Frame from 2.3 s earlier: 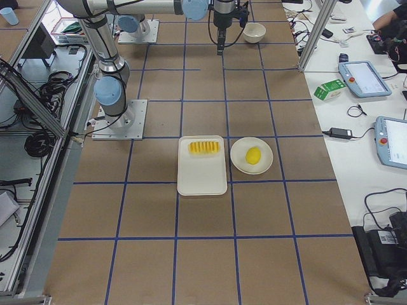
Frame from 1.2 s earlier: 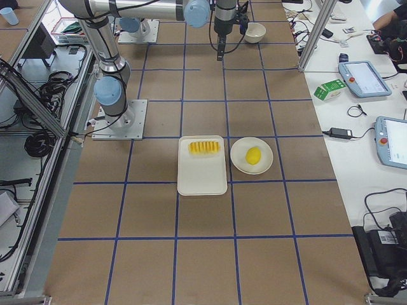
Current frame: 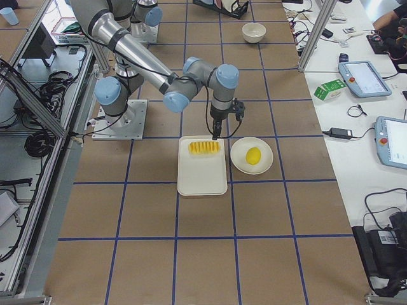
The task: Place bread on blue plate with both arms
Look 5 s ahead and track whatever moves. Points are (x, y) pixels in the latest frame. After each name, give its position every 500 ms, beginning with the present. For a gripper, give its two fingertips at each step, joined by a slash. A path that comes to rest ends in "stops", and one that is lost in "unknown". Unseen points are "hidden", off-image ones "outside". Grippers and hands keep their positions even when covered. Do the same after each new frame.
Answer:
yellow ridged bread: (204, 147) (204, 147) (204, 147) (205, 147) (205, 145) (206, 143) (214, 121) (220, 99) (219, 85) (219, 71) (220, 63)
black robot gripper: (215, 140)/(216, 135) (213, 146)/(214, 140) (211, 153)/(212, 145) (211, 154)/(212, 147) (212, 150)/(213, 145) (213, 146)/(214, 142) (220, 123)/(221, 119) (226, 101)/(228, 97) (226, 86)/(227, 83) (225, 72)/(226, 68) (225, 64)/(226, 61)

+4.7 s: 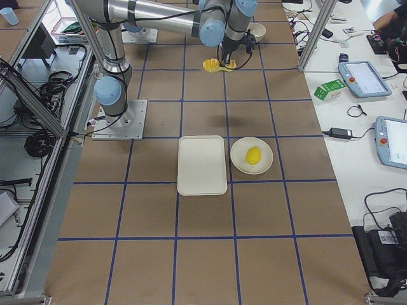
yellow ridged bread: (219, 65) (221, 62) (222, 59) (223, 57) (220, 61) (216, 65) stops
black robot gripper: (225, 66)/(225, 63) (226, 63)/(226, 60) (227, 60)/(227, 56) (227, 58)/(227, 55) (224, 62)/(224, 59) (220, 66)/(220, 63) (220, 67)/(220, 63) (220, 67)/(220, 62) (221, 67)/(221, 62) (221, 65)/(222, 61) (215, 61)/(216, 57)

